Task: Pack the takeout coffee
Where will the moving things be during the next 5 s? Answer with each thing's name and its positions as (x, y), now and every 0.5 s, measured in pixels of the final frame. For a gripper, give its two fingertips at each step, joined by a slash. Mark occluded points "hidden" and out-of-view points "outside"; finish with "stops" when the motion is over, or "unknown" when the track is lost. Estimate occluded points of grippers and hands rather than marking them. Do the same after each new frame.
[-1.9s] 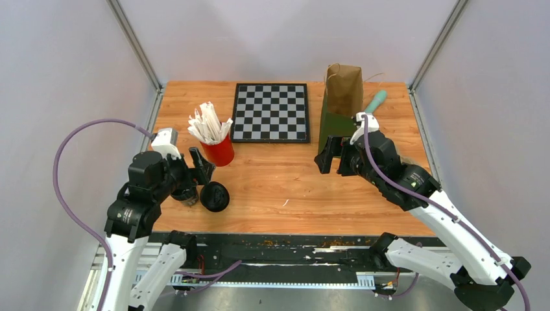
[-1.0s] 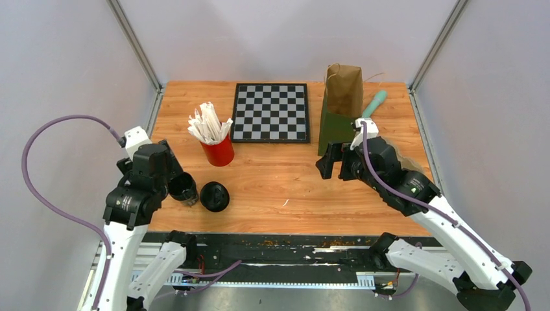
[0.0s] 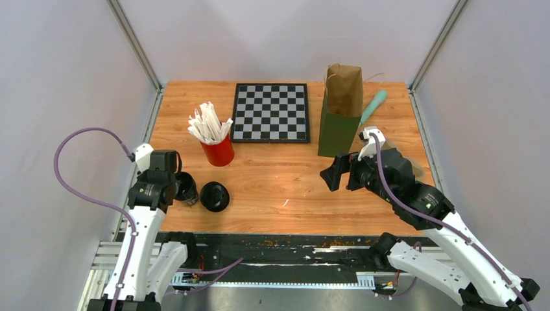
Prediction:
dark translucent coffee cup: (184, 188) (184, 188) (184, 188) (184, 188) (184, 188) (185, 186) (185, 184) (187, 175) (189, 165) (201, 159) (260, 177)
robot's left gripper: (159, 187)/(164, 183) (162, 191)/(167, 187) (164, 188)/(166, 186) (164, 188)/(166, 186) (165, 188)/(167, 186) (166, 187)/(166, 187) (166, 186)/(166, 186) (165, 185)/(165, 185) (158, 165)/(158, 165) (184, 158)/(184, 158) (252, 168)/(252, 168)
robot's right gripper: (321, 173)/(346, 167) (325, 174)/(350, 169) (328, 176)/(354, 170) (329, 176)/(354, 171) (329, 176)/(354, 171) (329, 176)/(354, 171) (329, 177)/(355, 172) (329, 178)/(355, 172) (331, 174)/(356, 168) (331, 171)/(356, 165) (337, 167)/(363, 162)

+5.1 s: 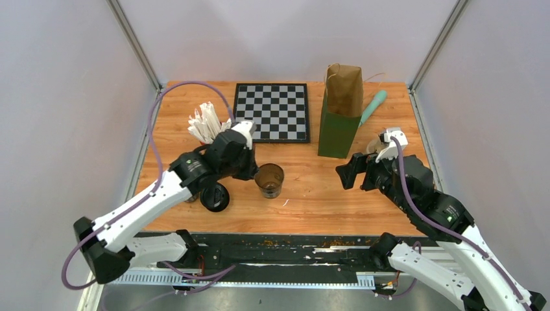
dark translucent coffee cup: (270, 180) (291, 186) (300, 192) stops
robot's left gripper: (257, 168)/(257, 168) (281, 175)/(281, 175) (288, 180)/(291, 181) (263, 166)/(282, 172) (220, 177)/(237, 179) (217, 190)/(228, 190) (223, 190)/(228, 190) stops
robot's right gripper: (337, 168)/(364, 162) (343, 173)/(368, 168) (342, 175)/(368, 170) (341, 179)/(366, 174) (338, 181)/(363, 176) (336, 181)/(361, 176) stops

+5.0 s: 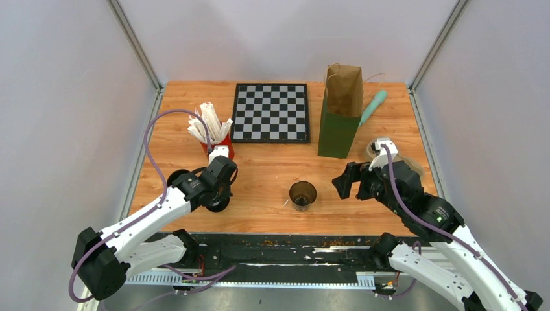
black plastic cup lid: (215, 196) (215, 196) (215, 195) (215, 195) (215, 195) (215, 195) (215, 192) (242, 182) (263, 175) (270, 173) (276, 171)
robot's left gripper: (224, 188)/(224, 188) (225, 188)/(225, 188) (225, 184)/(226, 184) (222, 189)/(227, 189) (222, 189)/(226, 189) (225, 190)/(225, 190) (226, 186)/(226, 186) (246, 179)/(246, 179) (271, 168)/(271, 168) stops
robot's right gripper: (333, 180)/(358, 176) (332, 180)/(356, 175) (327, 179)/(350, 174) (327, 179)/(349, 173) (327, 179)/(350, 173) (327, 179)/(350, 173) (326, 179)/(349, 173) (310, 178)/(330, 164) (290, 185)/(303, 156) (277, 186)/(289, 153) (273, 188)/(285, 154)

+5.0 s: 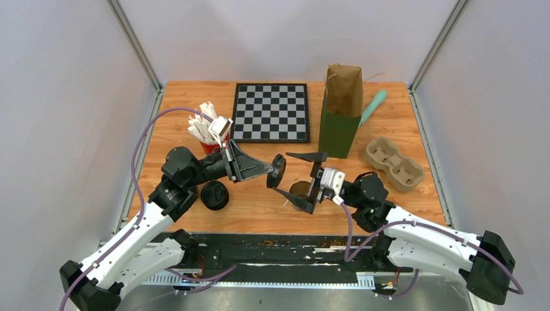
black plastic cup lid: (276, 171) (275, 171) (275, 171) (275, 171) (276, 171) (293, 165) (298, 175) (300, 182) (302, 189) stops
robot's left gripper: (273, 166)/(273, 166) (273, 166)/(273, 166) (273, 166)/(273, 166) (273, 166)/(273, 166) (273, 166)/(273, 166) (252, 165)/(266, 167) (222, 170)/(242, 179) (210, 173)/(232, 183) stops
robot's right gripper: (273, 187)/(285, 154) (271, 187)/(282, 153) (271, 187)/(282, 153) (271, 185)/(281, 156) (272, 184)/(281, 157) (286, 176)/(301, 156) (294, 180)/(313, 167) (294, 193)/(311, 180) (295, 197)/(313, 184) stops

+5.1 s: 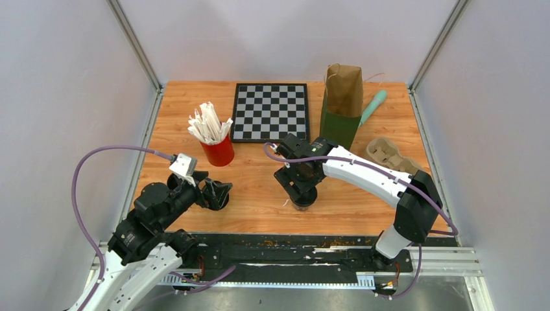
robot's left gripper: (209, 172)/(231, 182) (209, 172)/(231, 182) (209, 172)/(231, 182) (209, 172)/(231, 182) (209, 172)/(231, 182) (221, 168)/(241, 178) (260, 174)/(272, 181) (272, 181)/(283, 185) (273, 182)/(282, 185) (275, 186)/(284, 189) (278, 187)/(285, 189)
robot's right gripper: (295, 198)/(313, 184) (296, 197)/(314, 184) (296, 196)/(314, 182) (296, 197)/(315, 183) (296, 197)/(317, 181) (306, 186)/(324, 177) (310, 188)/(323, 183) (306, 192)/(316, 188) (299, 192)/(307, 189) (296, 194)/(303, 192) (302, 192)/(311, 189)

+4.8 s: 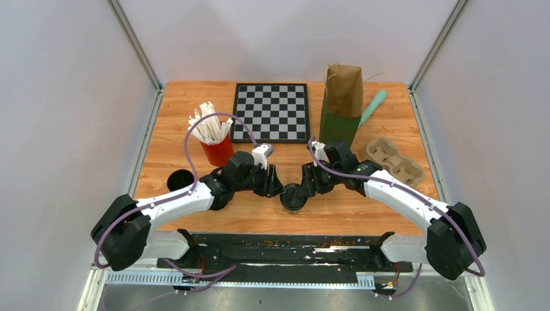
dark translucent coffee cup: (293, 198) (294, 199) (295, 199) (295, 199) (294, 199) (294, 203) (298, 211) (300, 214) (296, 224) (293, 237) (293, 237)
black plastic cup lid: (293, 196) (294, 196) (295, 196) (295, 196) (294, 196) (294, 200) (289, 208) (288, 211) (284, 220) (280, 236) (280, 236)
robot's left gripper: (278, 187)/(285, 190) (279, 187)/(286, 189) (281, 187)/(287, 189) (282, 188)/(286, 189) (282, 188)/(286, 190) (281, 192)/(285, 193) (278, 198)/(283, 199) (277, 199)/(281, 200) (277, 205)/(281, 206) (273, 215)/(277, 217) (257, 188)/(262, 189)
robot's right gripper: (298, 194)/(307, 191) (303, 189)/(310, 186) (302, 190)/(308, 188) (302, 190)/(306, 189) (301, 191)/(305, 190) (296, 191)/(303, 188) (300, 195)/(314, 190) (301, 202)/(314, 201) (300, 216)/(312, 216) (299, 221)/(312, 222) (285, 223)/(303, 220)

